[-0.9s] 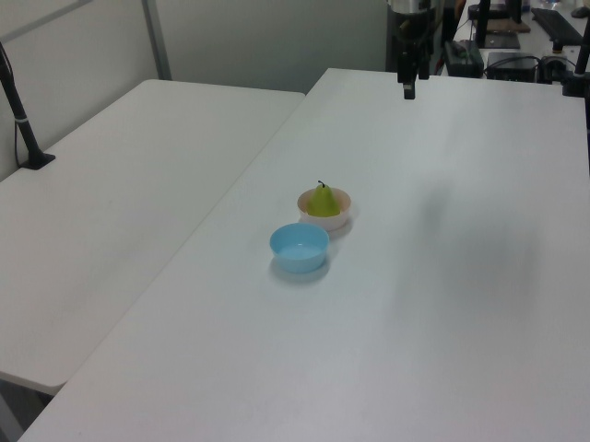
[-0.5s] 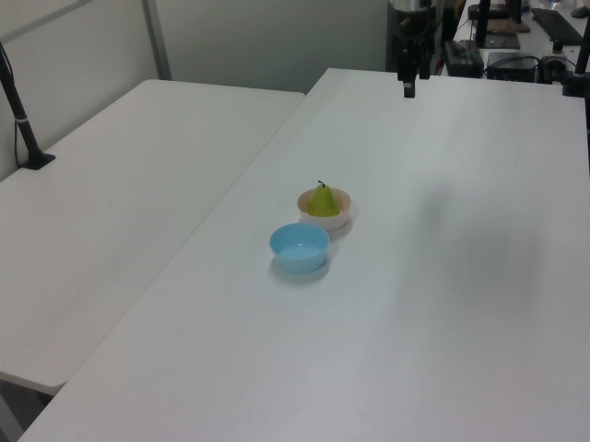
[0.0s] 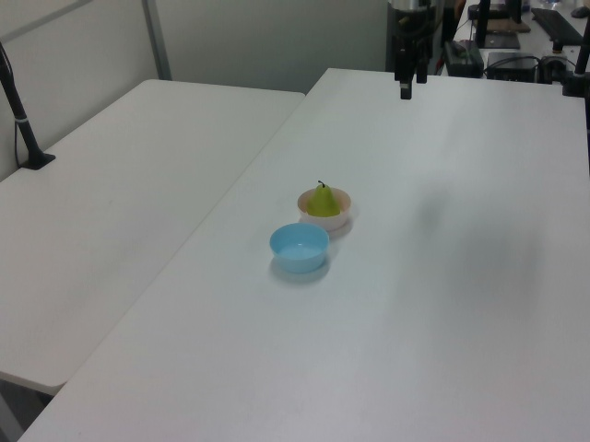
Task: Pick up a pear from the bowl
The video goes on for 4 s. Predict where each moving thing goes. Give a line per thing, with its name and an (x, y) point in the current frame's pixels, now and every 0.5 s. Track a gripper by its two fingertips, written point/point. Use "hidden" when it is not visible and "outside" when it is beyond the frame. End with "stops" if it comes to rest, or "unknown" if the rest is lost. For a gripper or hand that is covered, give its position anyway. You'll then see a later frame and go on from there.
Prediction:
green pear: (324, 203) (324, 203) (324, 203) (323, 203) (317, 188) (336, 155) (376, 137) (393, 159) (390, 179)
gripper: (421, 83)/(407, 98) (368, 117)/(348, 130) (341, 176)/(323, 194) (337, 195)/(324, 212) (333, 195)/(322, 208) (343, 149)/(331, 161) (391, 122)/(383, 134) (406, 153)/(399, 165) (402, 169)/(395, 183)

